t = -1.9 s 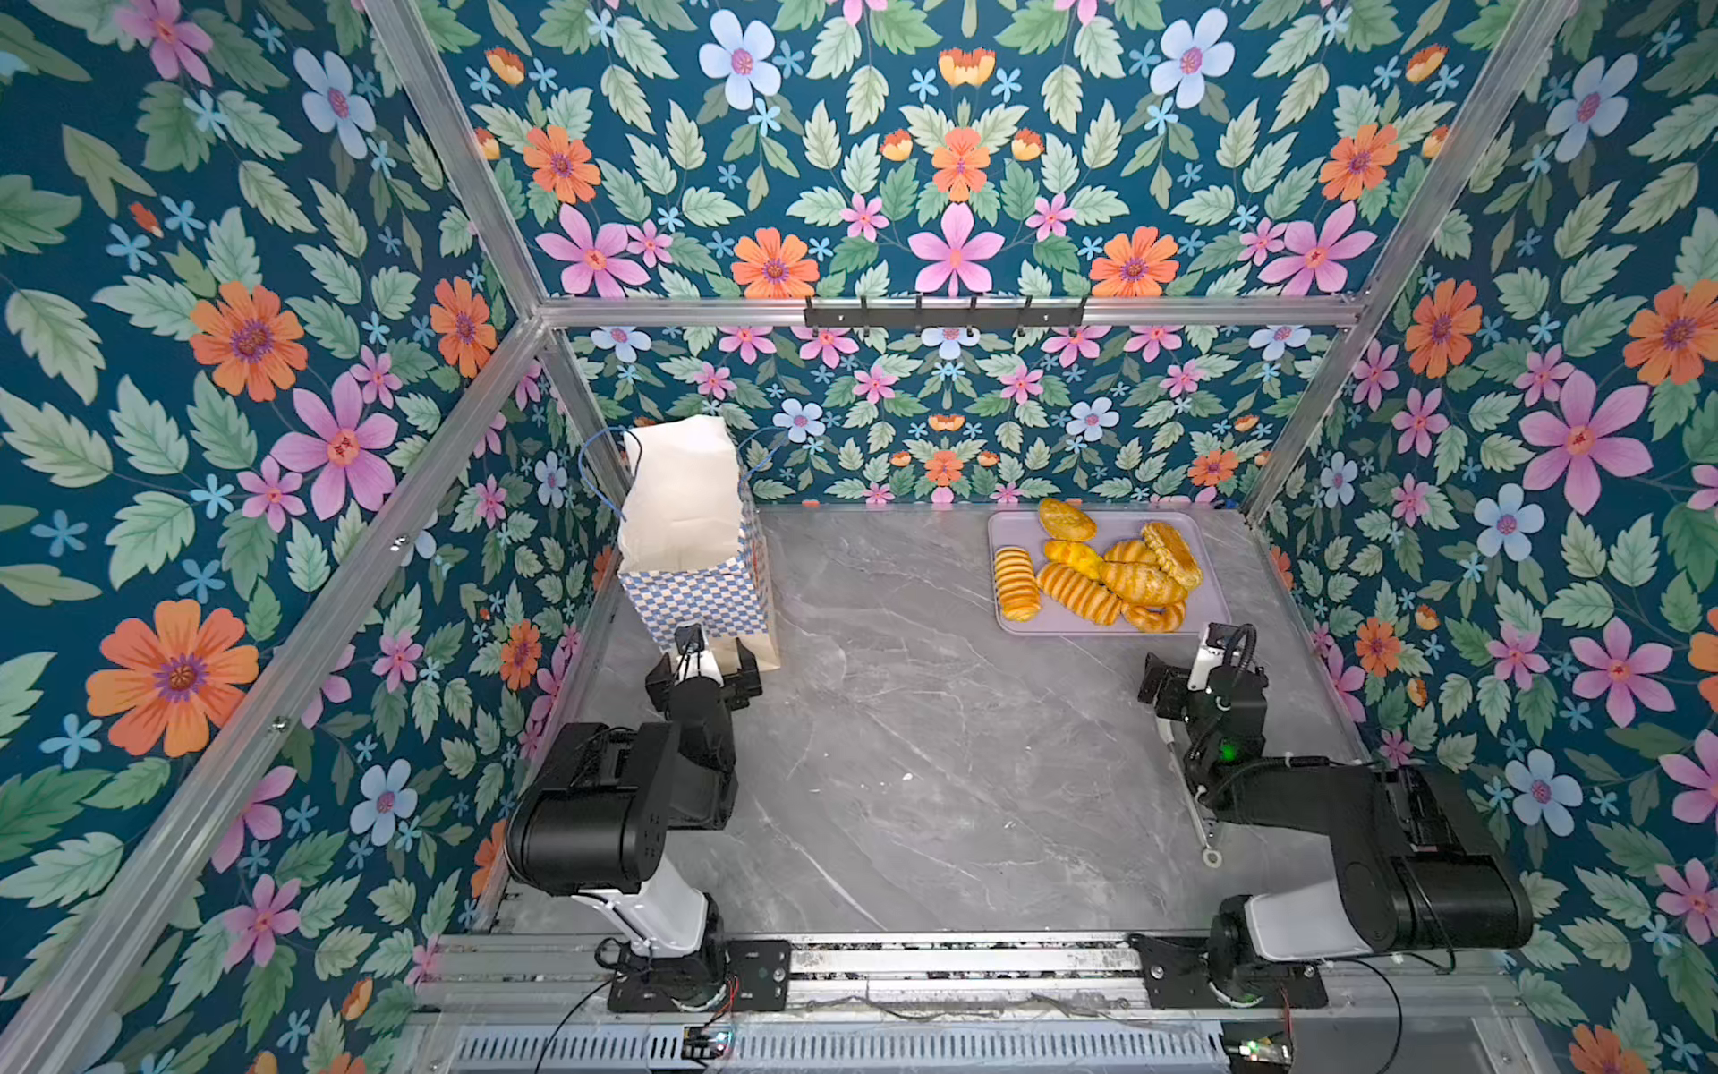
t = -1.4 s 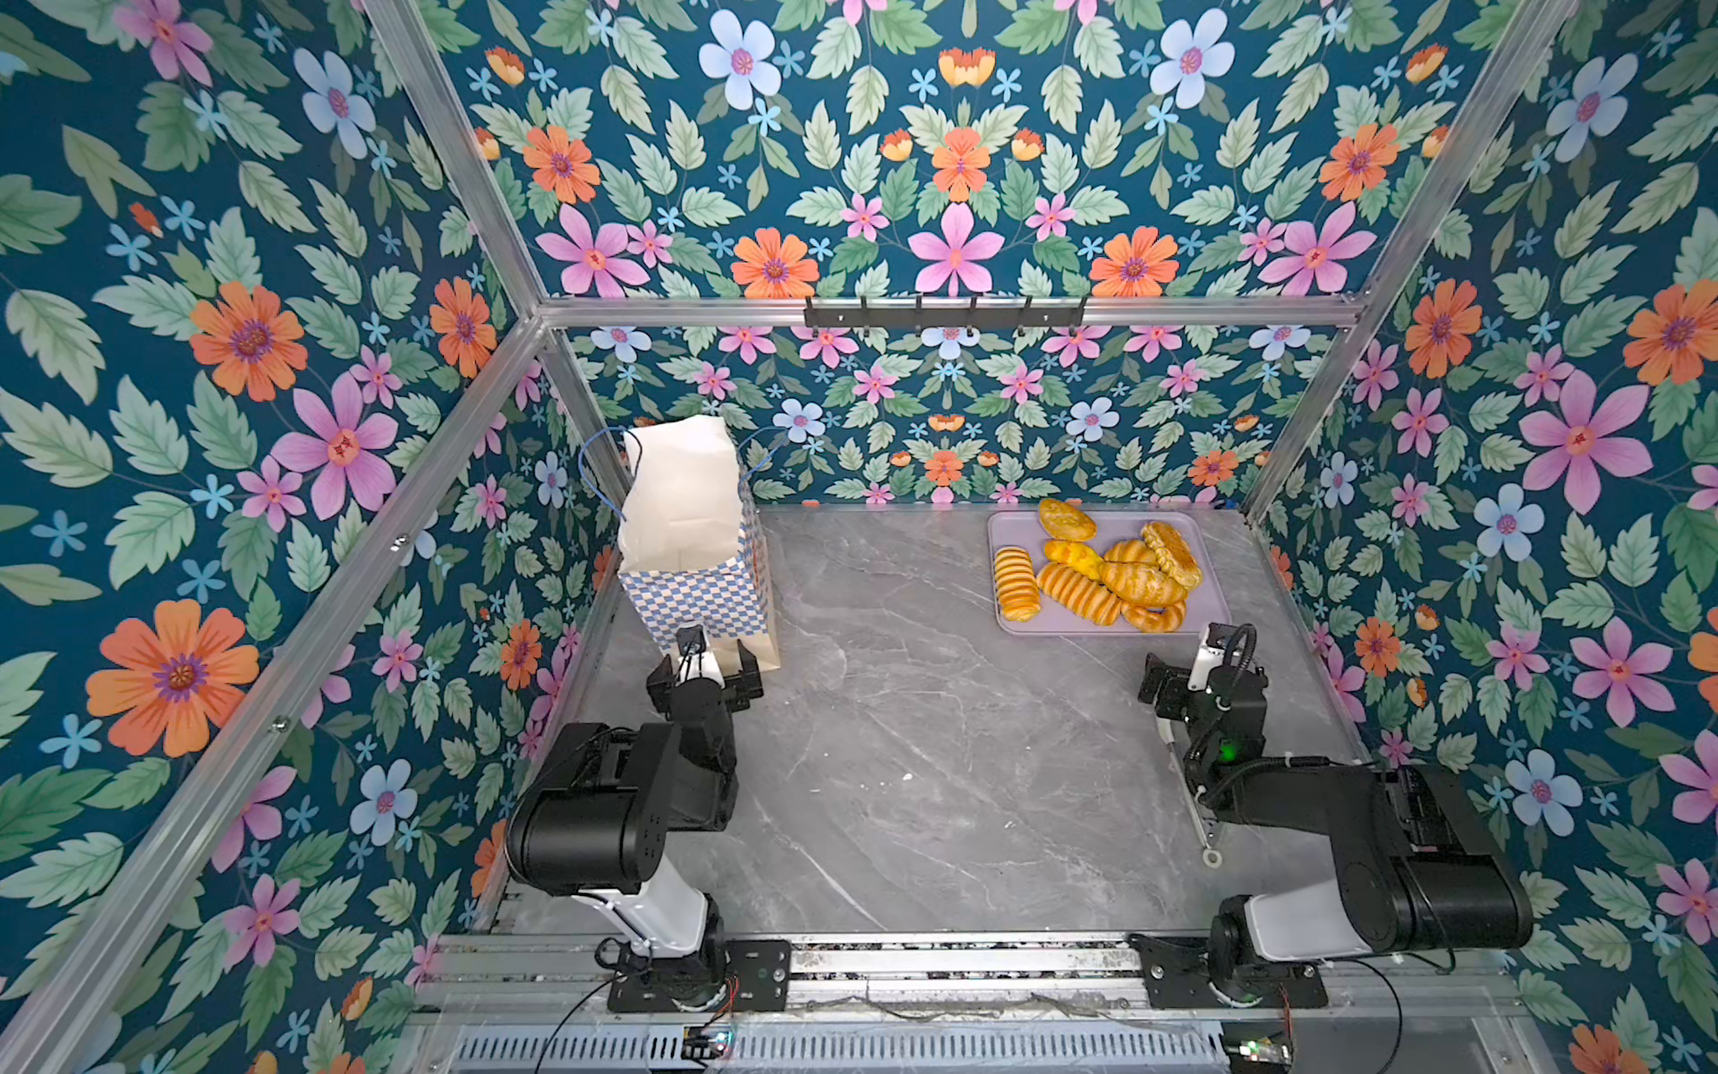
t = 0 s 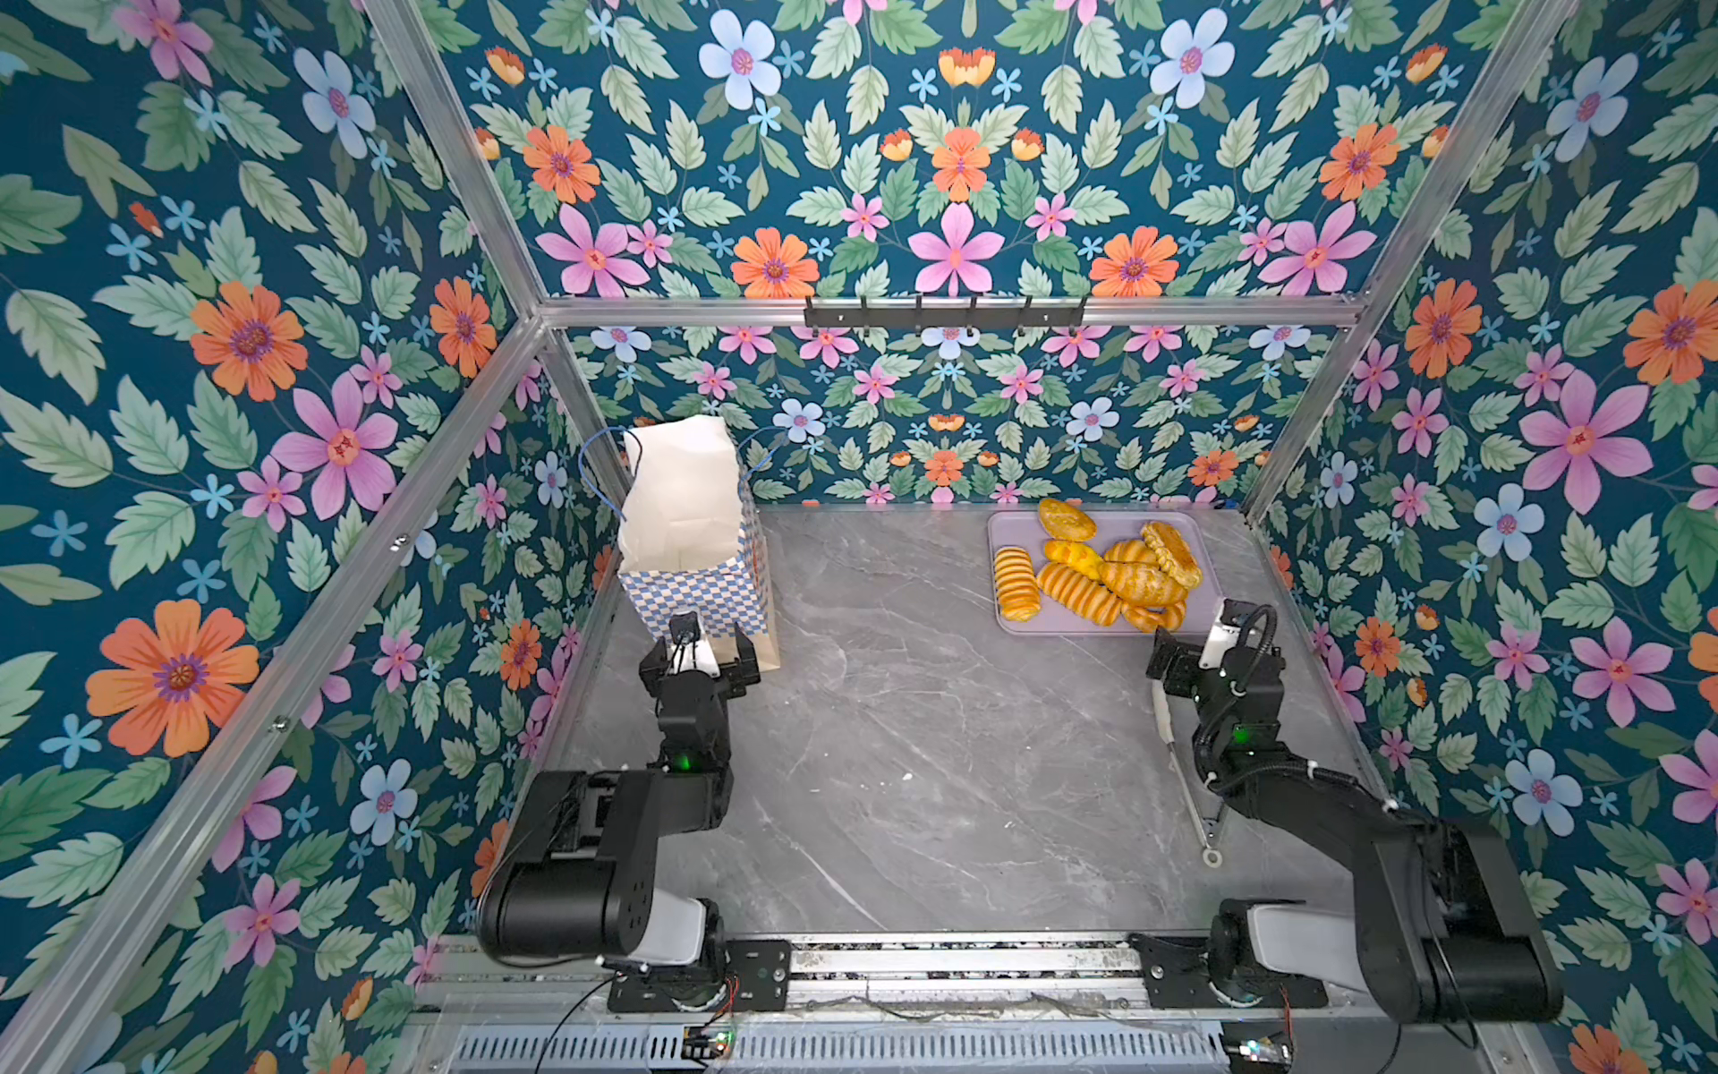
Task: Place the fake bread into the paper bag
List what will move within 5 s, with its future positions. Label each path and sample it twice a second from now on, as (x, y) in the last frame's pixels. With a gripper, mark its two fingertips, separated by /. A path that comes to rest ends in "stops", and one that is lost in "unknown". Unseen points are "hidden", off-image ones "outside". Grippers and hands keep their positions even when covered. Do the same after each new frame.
blue checkered paper bag: (698, 550) (698, 550) (698, 550) (698, 550) (698, 550) (722, 550) (782, 606) (807, 649) (808, 663) stops
robot's left gripper: (653, 647)/(722, 633) (630, 672)/(690, 632) (604, 582)/(672, 543) (564, 541)/(622, 514) (597, 539)/(642, 520) (650, 525)/(650, 525) (702, 567)/(702, 567) (737, 637)/(738, 637) (685, 610)/(739, 583) (683, 627)/(736, 604) (705, 607)/(756, 586)
robot's right gripper: (1160, 632)/(1226, 643) (1196, 621)/(1261, 654) (1176, 632)/(1221, 667) (1111, 634)/(1152, 652) (1055, 651)/(1098, 660) (1073, 650)/(1115, 658) (1096, 636)/(1146, 651) (1105, 654)/(1151, 676) (1036, 629)/(1071, 638) (1056, 630)/(1082, 632) (1114, 602)/(1142, 615)

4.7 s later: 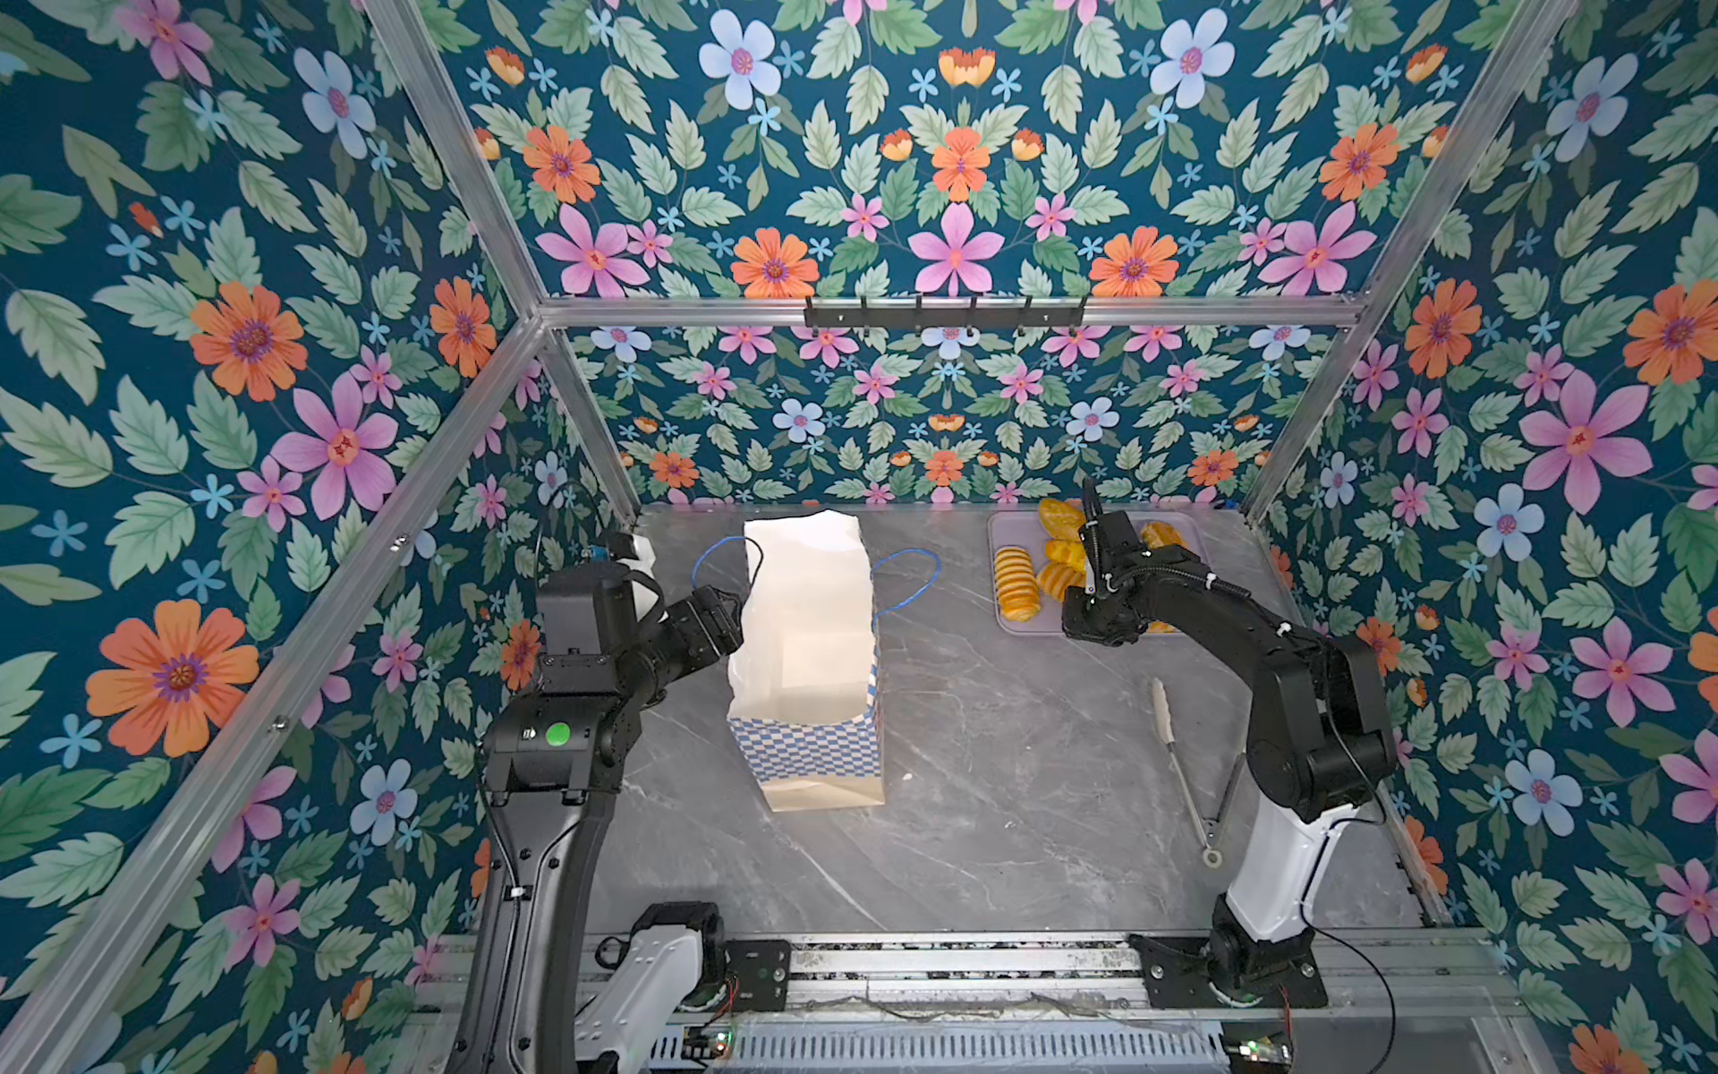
lilac tray: (1106, 572) (1106, 572) (1106, 572) (1101, 574) (1074, 586) (1047, 597) (1025, 609) (1024, 623) (1023, 636) stops
large croissant: hidden hidden hidden (1136, 584) (1114, 590) (1092, 596) (1074, 604) (1072, 616) (1071, 629) stops
striped spiral bread roll: (1015, 583) (1015, 583) (1015, 583) (1011, 587) (992, 609) (973, 632) (959, 653) (960, 672) (961, 691) stops
oval bread bun: (1066, 521) (1066, 521) (1066, 521) (1059, 524) (1027, 537) (995, 550) (968, 564) (964, 580) (960, 595) stops
small yellow twisted roll: (1074, 558) (1074, 558) (1074, 558) (1069, 561) (1044, 575) (1019, 588) (998, 602) (997, 616) (996, 631) stops
long ridged loaf: (1079, 593) (1079, 593) (1079, 593) (1075, 596) (1056, 609) (1036, 623) (1020, 637) (1021, 652) (1022, 668) stops
small round striped bun: hidden hidden hidden (1122, 557) (1095, 563) (1068, 570) (1047, 577) (1044, 591) (1042, 604) stops
oblong topped pastry: (1170, 553) (1170, 553) (1170, 553) (1164, 553) (1134, 554) (1103, 555) (1078, 558) (1074, 568) (1070, 579) stops
ring-shaped bread: hidden hidden hidden (1150, 613) (1131, 616) (1111, 620) (1095, 625) (1094, 637) (1093, 648) stops
robot's left gripper: (685, 620)/(737, 597) (720, 569)/(777, 554) (877, 568)/(939, 573) (836, 590)/(901, 588) (835, 595)/(900, 591) (828, 595)/(894, 590) (823, 603)/(890, 598) (825, 602)/(892, 597) (820, 604)/(887, 598) (792, 602)/(872, 594) (769, 590)/(855, 586)
robot's right gripper: (1069, 631)/(1089, 635) (1193, 589)/(1218, 609) (1237, 604)/(1257, 623) (1227, 617)/(1247, 632) (1219, 630)/(1228, 637) (1194, 623)/(1195, 624) (1161, 615)/(1162, 616) (1153, 629)/(1155, 630) (1160, 640)/(1161, 640) (1158, 602)/(1183, 613) (1175, 641)/(1228, 675)

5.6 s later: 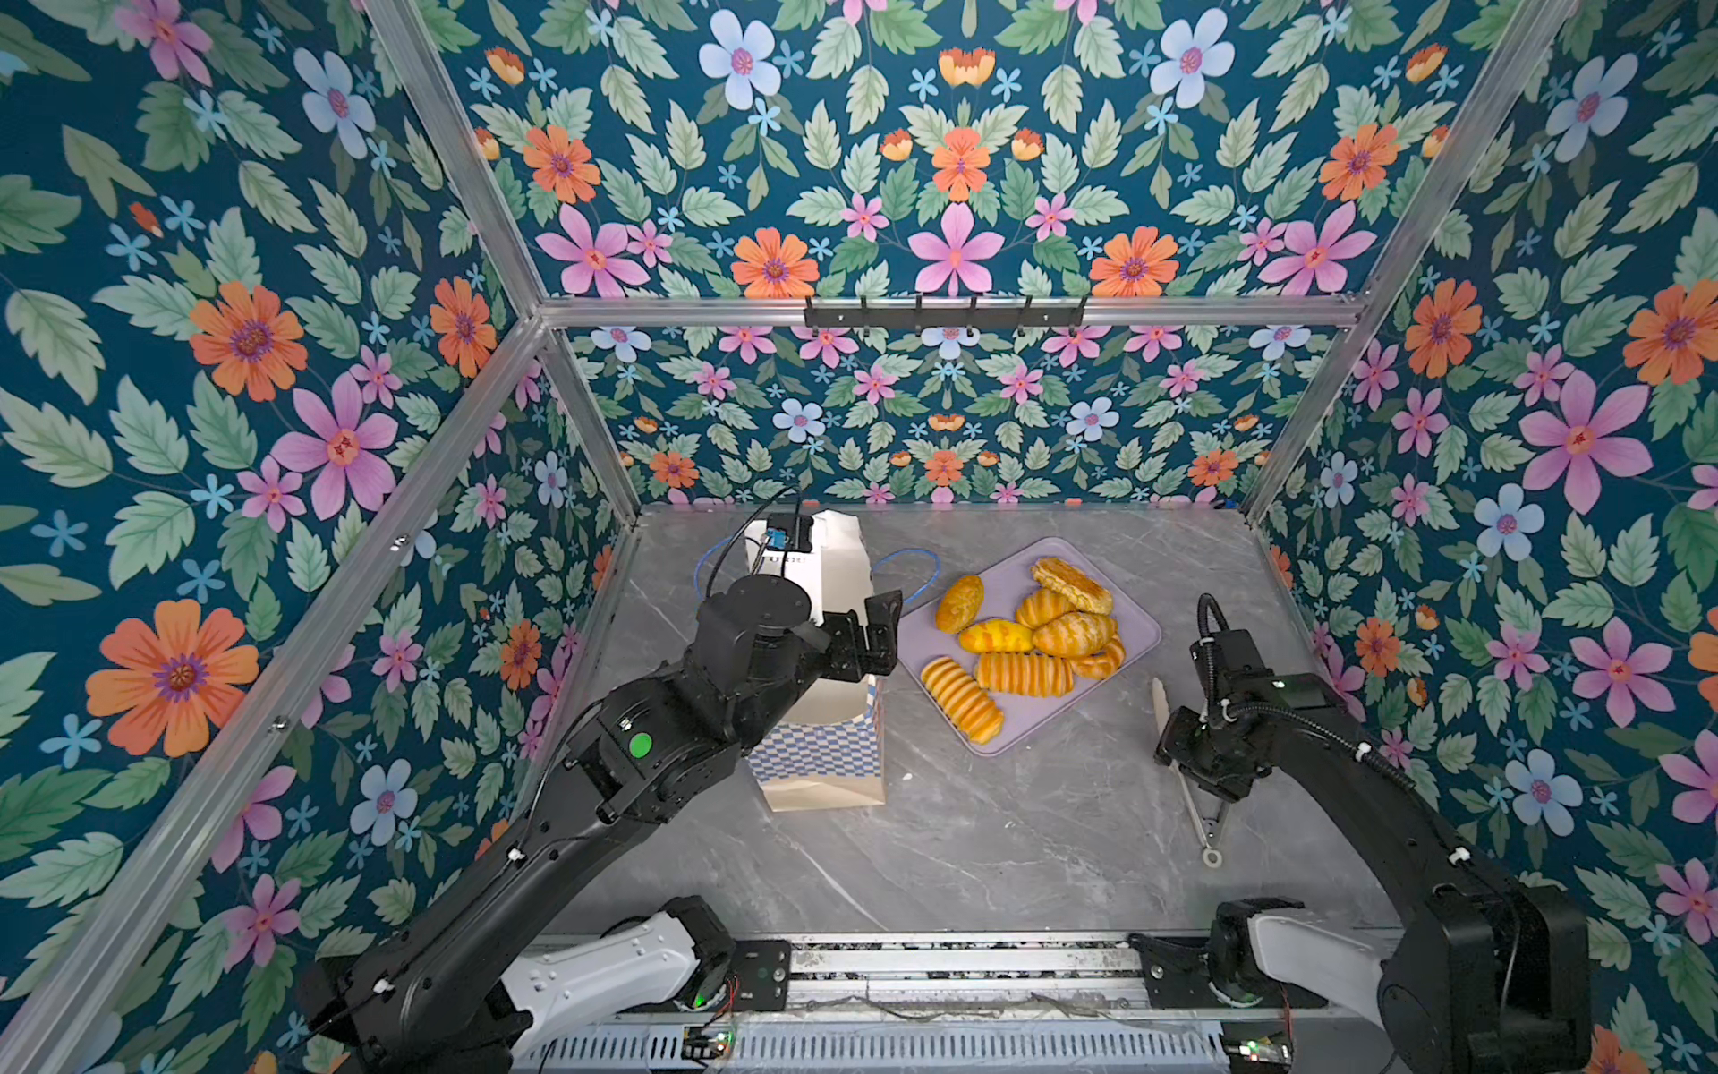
metal tongs with white tips: (1205, 768) (1199, 767) (1192, 766) (1184, 764) (1181, 763) (1181, 763) (1181, 763) (1181, 763) (1181, 763) (1179, 761) (1178, 740)
robot's left gripper: (820, 588)/(900, 593) (817, 596)/(896, 602) (813, 600)/(892, 605) (811, 604)/(889, 609) (811, 605)/(888, 610) (807, 608)/(884, 612) (804, 606)/(881, 611) (809, 604)/(886, 608) (804, 605)/(881, 609) stops
robot's right gripper: (1157, 760)/(1197, 783) (1161, 773)/(1195, 791) (1157, 774)/(1188, 791) (1126, 751)/(1162, 775) (1147, 787)/(1204, 829) (1140, 773)/(1204, 817) (1147, 767)/(1210, 812) (1148, 760)/(1211, 805) (1146, 776)/(1199, 817) (1148, 774)/(1194, 811) (1159, 760)/(1198, 790)

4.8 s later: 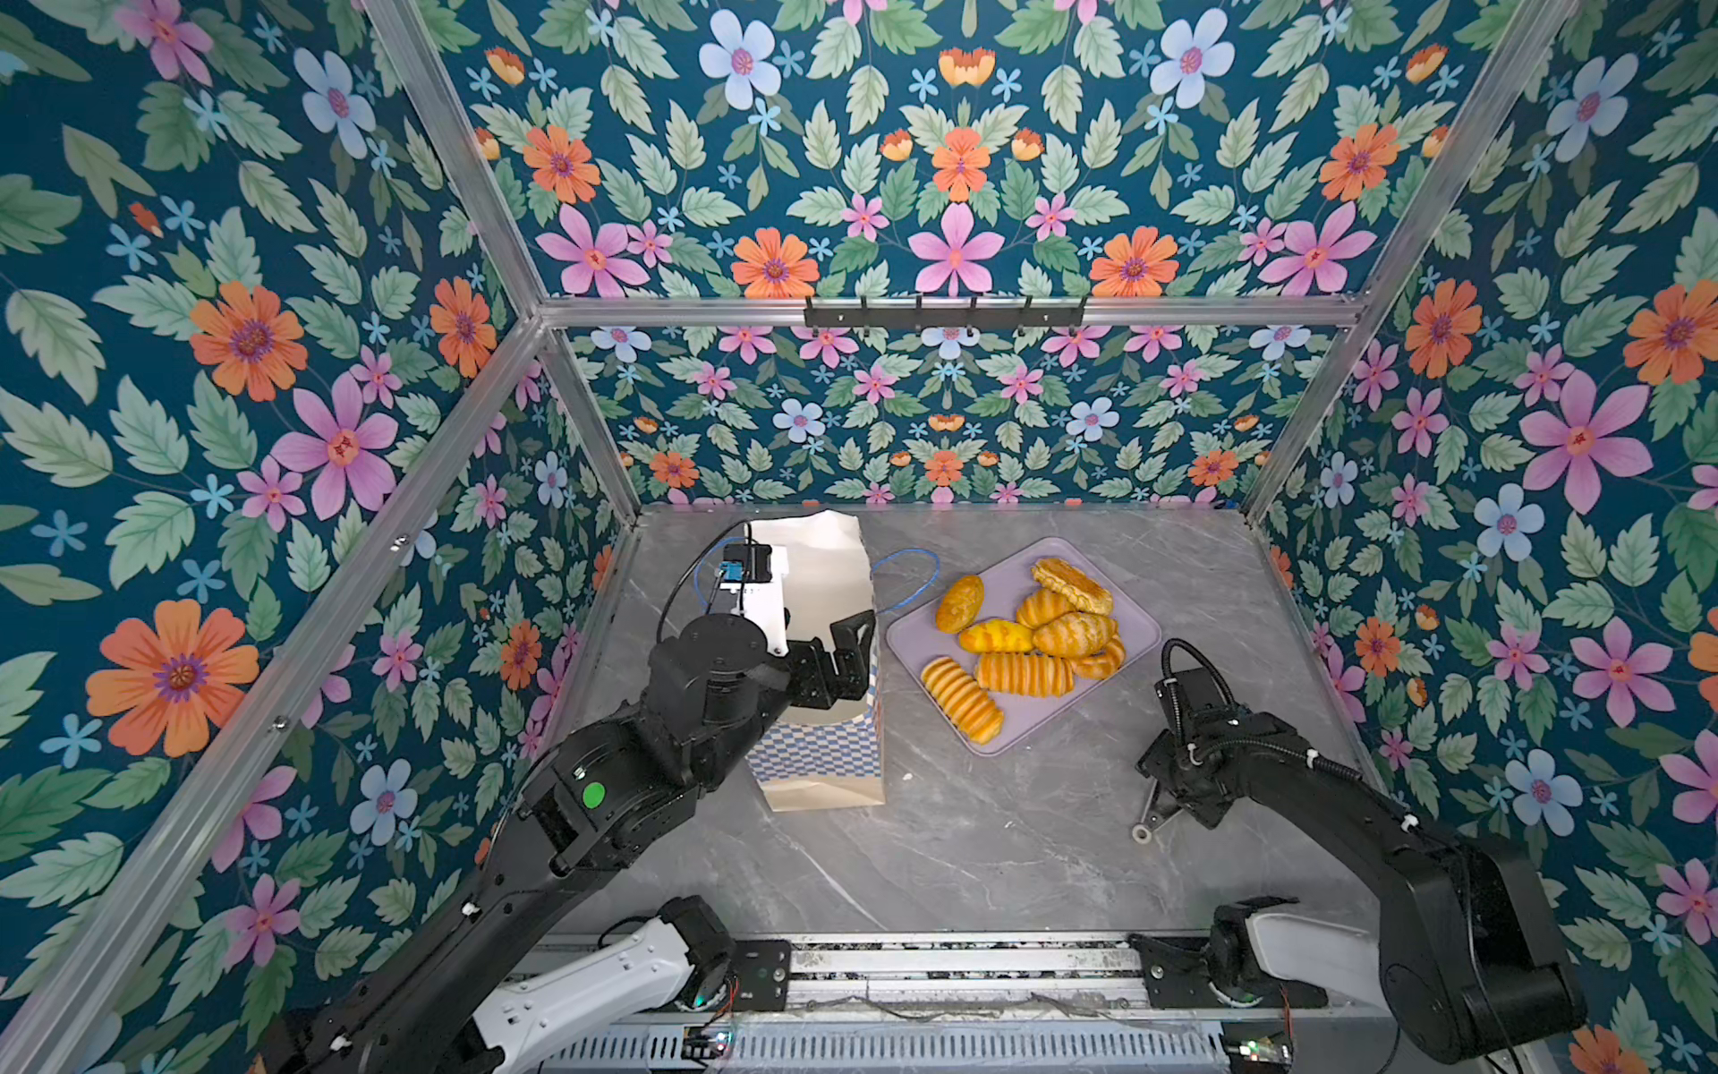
metal tongs with white tips: (1176, 757) (1183, 705) (1162, 672) (1131, 659) (1129, 660) (1131, 665) (1127, 669) (1119, 663) (1114, 658) (1116, 654) (1139, 632)
large croissant: (1071, 634) (1071, 634) (1071, 634) (1071, 634) (1071, 634) (1071, 634) (1071, 634) (1071, 634) (1071, 633) (1076, 629) (1097, 596)
robot's left gripper: (796, 611)/(873, 613) (779, 583)/(862, 584) (688, 538)/(790, 530) (675, 566)/(769, 554) (696, 604)/(779, 595) (722, 626)/(788, 619) (750, 625)/(767, 623) (751, 626)/(767, 623) (750, 627)/(766, 625) (730, 629)/(779, 621) (727, 629)/(770, 621)
robot's right gripper: (1152, 773)/(1193, 806) (1169, 719)/(1205, 742) (1128, 670)/(1157, 682) (1102, 675)/(1131, 686) (1117, 674)/(1143, 691) (1116, 671)/(1136, 695) (1107, 669)/(1126, 698) (1101, 661)/(1119, 692) (1094, 653)/(1111, 684) (1097, 655)/(1109, 677) (1123, 640)/(1137, 658)

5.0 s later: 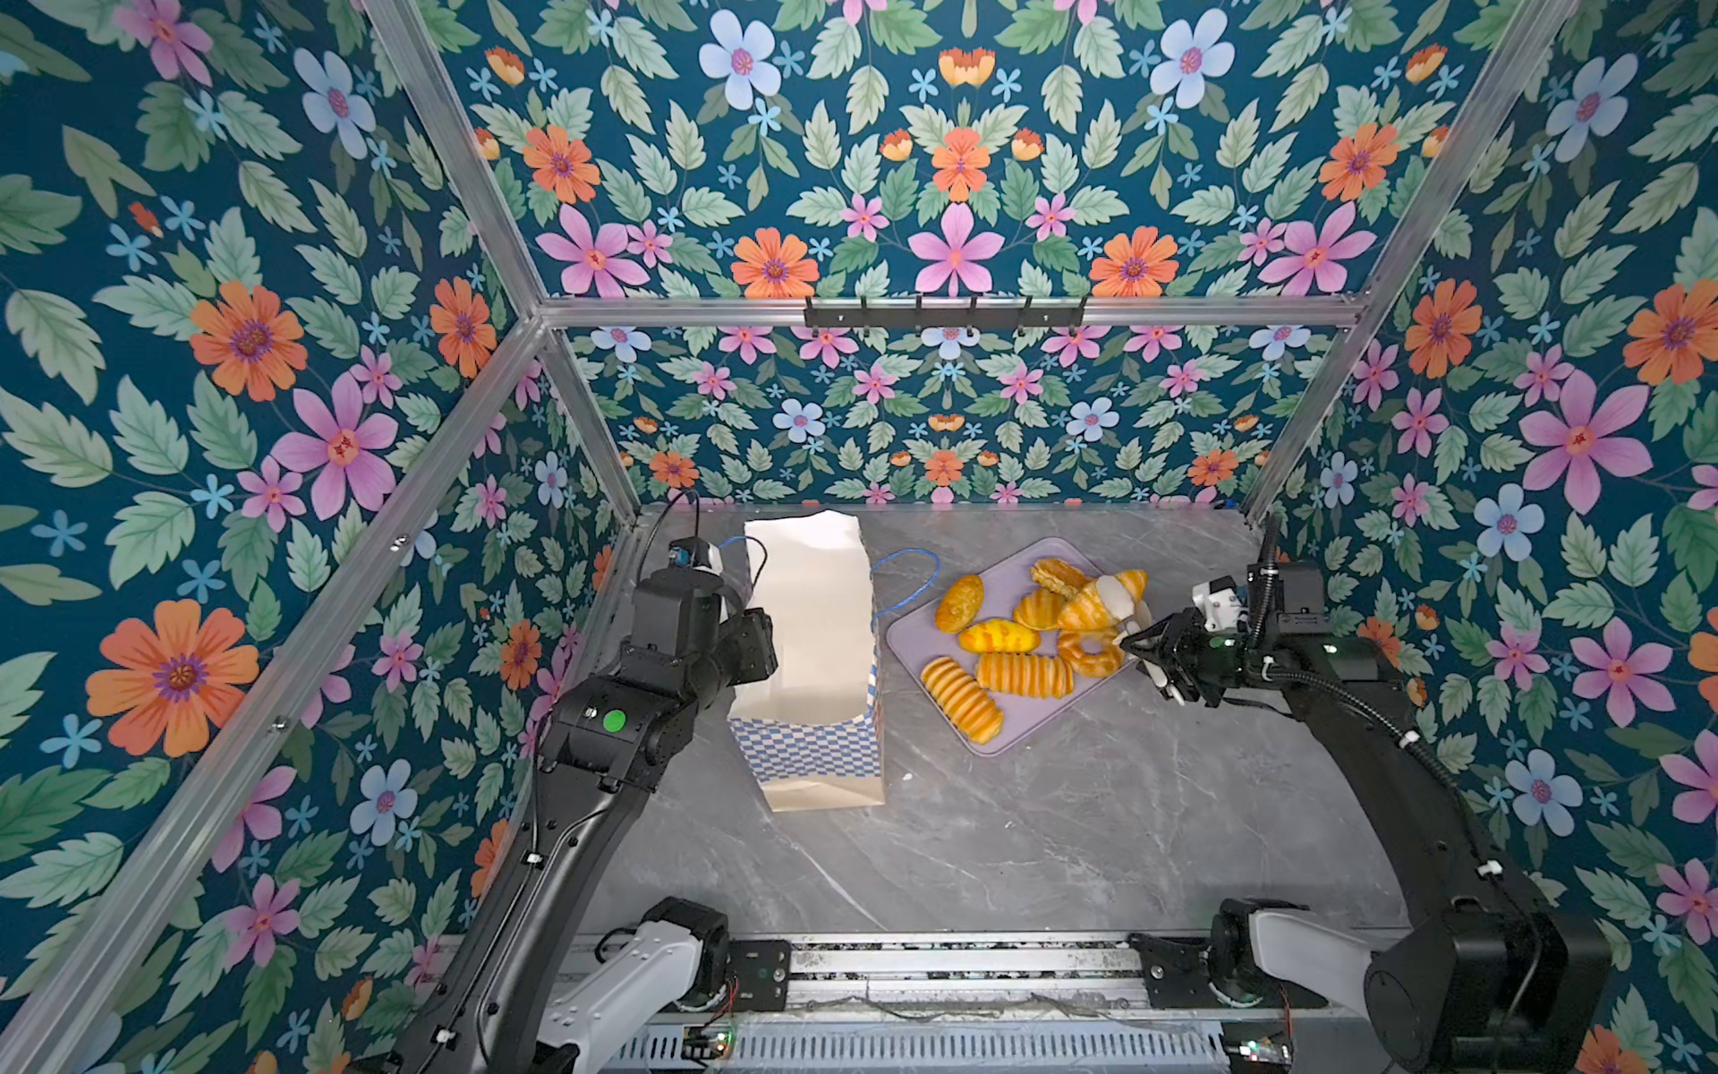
metal tongs with white tips: (1141, 636) (1111, 572) (980, 547) (894, 581) (898, 632) (906, 635) (924, 617) (966, 588) (1066, 604) (1068, 675) (1028, 722)
large croissant: (1101, 601) (1052, 513) (900, 474) (823, 529) (835, 589) (840, 621) (839, 670) (824, 712) stops
robot's left gripper: (726, 629)/(770, 621) (709, 631)/(774, 619) (719, 657)/(762, 649) (738, 660)/(752, 657) (746, 655)/(748, 654) (748, 654)/(748, 654) (747, 656)/(749, 655) (728, 654)/(763, 646) stops
robot's right gripper: (1122, 643)/(1135, 662) (1090, 586)/(1106, 596) (965, 561)/(985, 558) (893, 604)/(914, 594) (902, 651)/(924, 638) (899, 666)/(931, 647) (897, 659)/(931, 639) (951, 617)/(985, 601) (1057, 621)/(1091, 619) (1053, 698)/(1085, 695) (1025, 755)/(1056, 745)

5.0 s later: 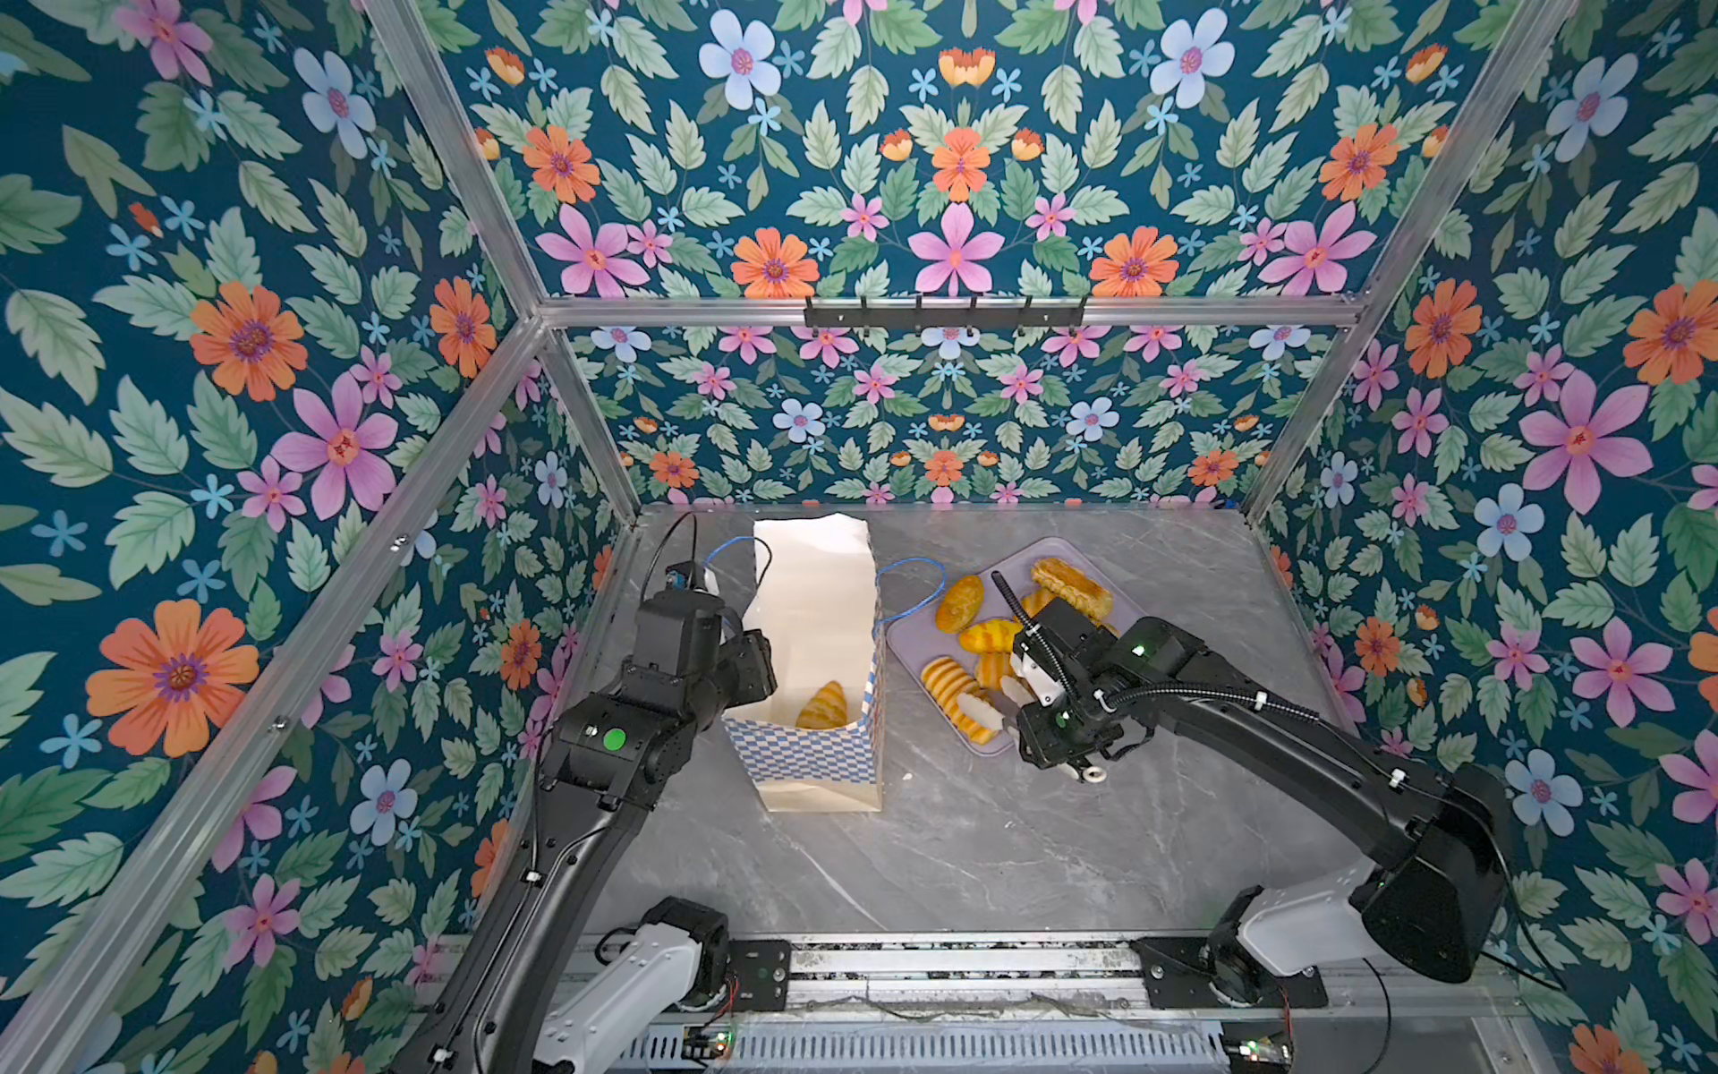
metal tongs with white tips: (1028, 722) (1025, 728) (1017, 730) (1015, 730) (1020, 728) (1037, 711) (1052, 680) (1060, 642) (1050, 613) (978, 618) (929, 642)
striped spiral bread roll: (961, 698) (961, 698) (964, 698) (964, 695) (964, 690) (972, 658) (985, 609) (985, 556) (966, 511) (873, 523) (824, 556)
robot's left gripper: (723, 655)/(769, 644) (721, 656)/(768, 645) (722, 658)/(768, 647) (722, 658)/(768, 647) (720, 655)/(767, 644) (716, 650)/(762, 639) (729, 654)/(756, 647) (743, 651)/(745, 650) (742, 649)/(743, 649) (735, 655)/(735, 655) (730, 660)/(730, 660)
robot's right gripper: (1025, 755)/(1056, 745) (1021, 764)/(1053, 752) (1016, 768)/(1047, 756) (1016, 768)/(1042, 757) (1023, 756)/(1042, 748) (1031, 735)/(1049, 729) (1058, 707)/(1075, 705) (1059, 670)/(1076, 669) (1042, 629)/(1057, 628) (966, 642)/(982, 638) (923, 666)/(939, 661)

